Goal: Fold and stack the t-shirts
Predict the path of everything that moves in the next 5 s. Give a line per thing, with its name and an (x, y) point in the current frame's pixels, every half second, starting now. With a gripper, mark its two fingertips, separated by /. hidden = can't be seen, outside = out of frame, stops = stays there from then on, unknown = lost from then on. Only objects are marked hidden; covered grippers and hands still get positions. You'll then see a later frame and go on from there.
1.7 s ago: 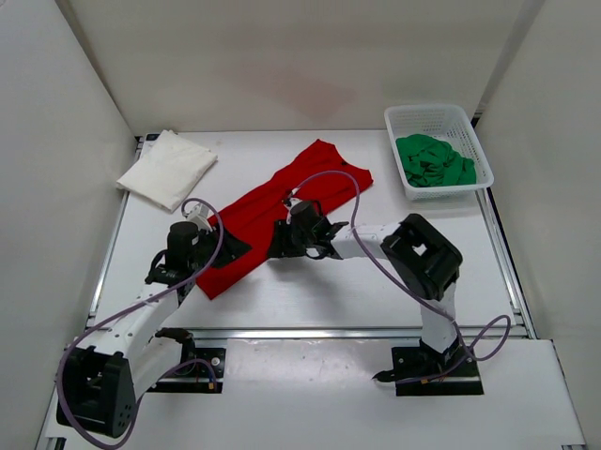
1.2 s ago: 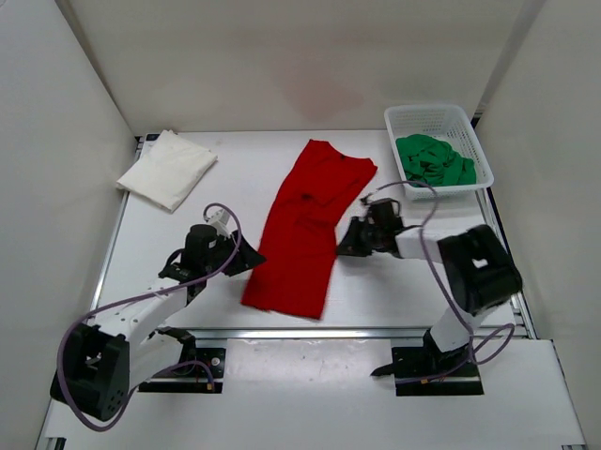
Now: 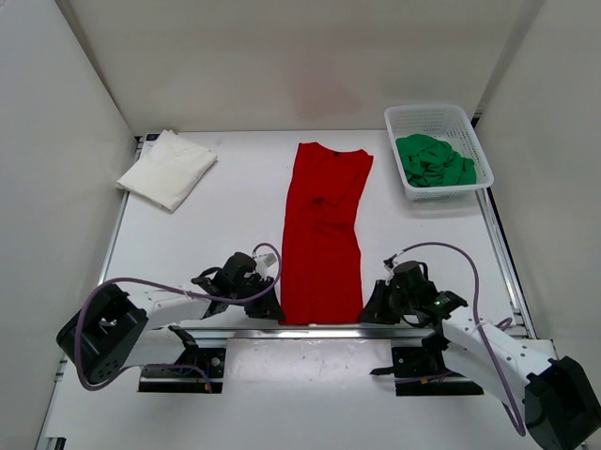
red t-shirt: (324, 233) (322, 235) (322, 226) (324, 211) stops
robot's left gripper: (283, 318)/(284, 318) (273, 325)/(273, 325) (288, 245)/(288, 245) (289, 216)/(289, 216) (281, 210)/(287, 207) (298, 246)/(303, 244) (295, 254)/(299, 253) (293, 254)/(297, 252) (287, 265)/(291, 264) (274, 261)/(282, 257) (272, 260)/(282, 256)
robot's right gripper: (358, 318)/(361, 319) (355, 333)/(357, 333) (357, 248)/(360, 249) (363, 217)/(366, 218) (353, 208)/(365, 213) (331, 228)/(333, 229) (329, 211)/(332, 211) (324, 207)/(326, 207) (304, 212)/(306, 212) (331, 221)/(333, 222) (355, 258)/(357, 259)

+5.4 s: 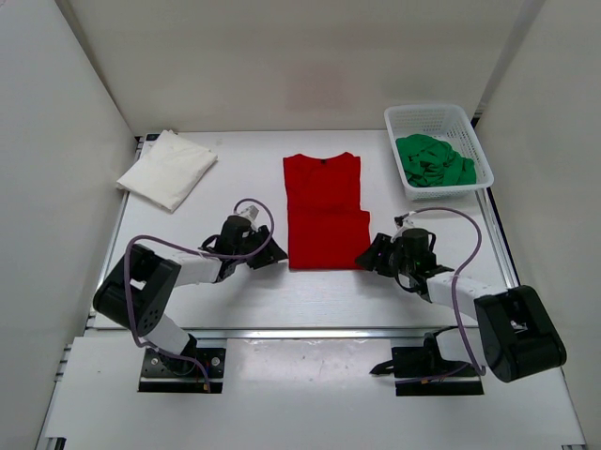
red t-shirt: (326, 213) (326, 213) (326, 214) (321, 224) (308, 237) (307, 226) (306, 216) (306, 215) (310, 212) (329, 196) (261, 185)
robot's left gripper: (277, 259)/(286, 256) (285, 267)/(295, 264) (293, 266)/(293, 266) (283, 281)/(283, 281) (271, 256)/(271, 256) (267, 198)/(267, 198) (256, 185)/(262, 180) (261, 222)/(273, 215) (269, 220)/(282, 212) (306, 183)/(306, 183) (169, 141)/(175, 131)
robot's right gripper: (356, 260)/(368, 263) (366, 257)/(377, 260) (365, 264)/(369, 266) (359, 281)/(362, 282) (353, 265)/(355, 265) (347, 191)/(349, 192) (337, 173)/(349, 178) (340, 221)/(344, 222) (336, 255)/(350, 256) (343, 252)/(355, 253) (339, 258)/(351, 258)

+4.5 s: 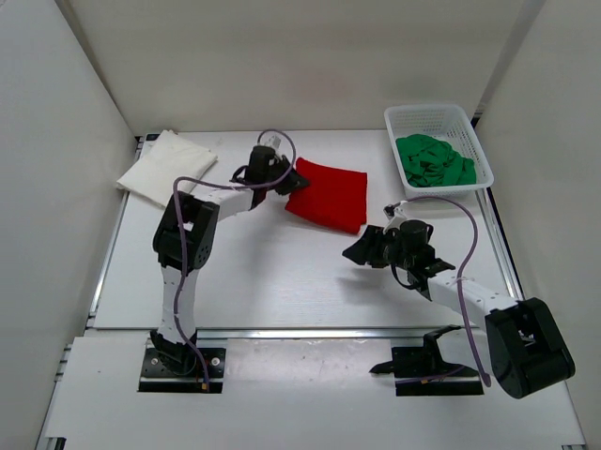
red t-shirt: (330, 195) (259, 184) (188, 174) (156, 170) stops
green t-shirt: (434, 162) (434, 162) (434, 162) (434, 162) (434, 162) (434, 162) (433, 162) (411, 153) (366, 134) (314, 214) (294, 247)
robot's left gripper: (306, 183)/(306, 183) (169, 142)/(175, 131) (151, 225)/(157, 201) (275, 199)/(276, 198) (318, 289)/(318, 289) (320, 297)/(321, 297) (310, 291)/(313, 292) (303, 282)/(307, 283) (270, 257)/(275, 255) (234, 243)/(240, 239) (254, 246)/(262, 243)
robot's right gripper: (343, 252)/(355, 253) (339, 258)/(351, 259) (334, 265)/(343, 265) (332, 244)/(335, 243) (358, 200)/(361, 200) (435, 151)/(445, 157) (425, 171)/(428, 172) (438, 109)/(442, 111) (354, 39)/(357, 37) (342, 133)/(344, 132) (341, 183)/(343, 184)

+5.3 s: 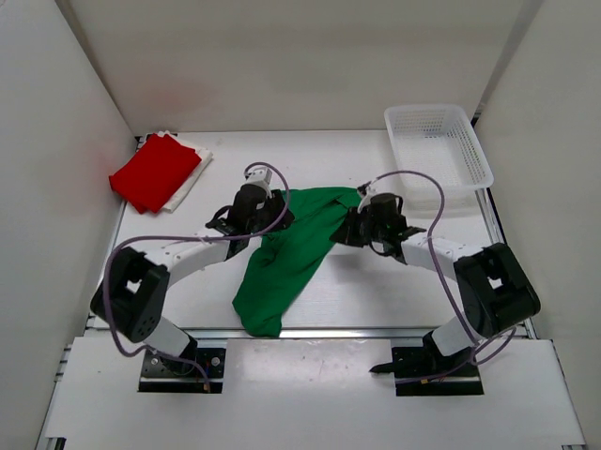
green t-shirt: (294, 247) (294, 247) (294, 247) (276, 234) (262, 232) (265, 236) (277, 234) (285, 234) (286, 235) (293, 234) (301, 230)
robot's left gripper: (280, 217)/(292, 216) (275, 226)/(285, 223) (288, 220)/(288, 220) (284, 193)/(284, 193) (269, 186)/(269, 186) (250, 195)/(257, 191) (223, 218)/(229, 212) (220, 241)/(229, 232) (234, 221)/(234, 221) (232, 205)/(232, 205) (222, 187)/(222, 187)
robot's right gripper: (329, 237)/(331, 238) (331, 264)/(335, 264) (326, 272)/(336, 272) (309, 261)/(310, 261) (308, 258)/(318, 256) (282, 260)/(297, 257) (296, 245)/(298, 245) (319, 241)/(321, 241) (320, 242)/(322, 242) (325, 232)/(327, 232) (330, 214)/(333, 214)

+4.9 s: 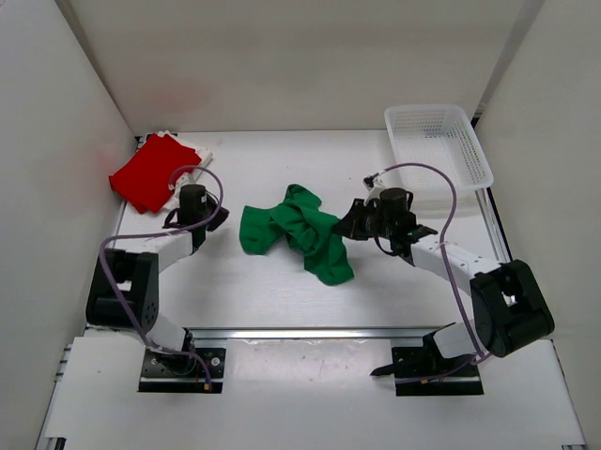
green t-shirt: (300, 233) (308, 225) (296, 205) (283, 184) (263, 178) (228, 204) (225, 211) (227, 216) (233, 220) (280, 187) (282, 178)
robot's left gripper: (227, 210)/(227, 210) (239, 204)/(248, 200) (256, 212)/(257, 212) (249, 197)/(249, 197) (148, 94)/(148, 94) (210, 128)/(210, 128) (257, 180)/(257, 180) (205, 157)/(205, 157) (202, 159)/(202, 159) (172, 121)/(172, 121) (167, 132)/(167, 132)
robot's right gripper: (332, 228)/(334, 228) (331, 215)/(334, 215) (335, 222)/(337, 222) (333, 211)/(335, 212) (321, 118)/(331, 118) (301, 236)/(310, 234) (303, 246)/(317, 239) (291, 200)/(305, 202) (293, 202)/(295, 202) (324, 132)/(326, 131) (367, 137)/(369, 137)

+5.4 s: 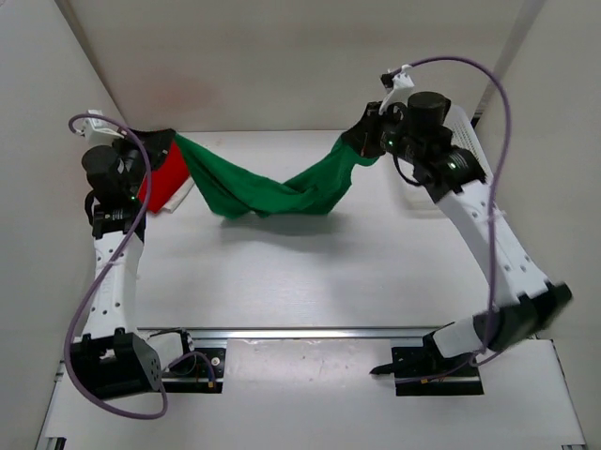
green t-shirt: (272, 183) (309, 183) (286, 237) (285, 232) (287, 231) (289, 230) (289, 230) (289, 230) (291, 230) (300, 220) (320, 195)
robot's left gripper: (170, 129)/(170, 129) (158, 111)/(158, 111) (194, 190)/(194, 190) (195, 207)/(195, 207) (199, 220)/(199, 220) (202, 219)/(202, 219) (208, 229)/(208, 229) (210, 232)/(210, 232) (211, 232)/(211, 232) (214, 215)/(214, 215) (153, 145)/(153, 145)
robot's right gripper: (342, 136)/(345, 135) (403, 60)/(407, 59) (333, 147)/(336, 148) (299, 193)/(305, 191) (321, 276)/(332, 273) (331, 261)/(333, 261) (332, 264)/(346, 262) (322, 285)/(336, 282) (325, 282)/(329, 280) (359, 246)/(362, 245) (431, 101)/(435, 101)

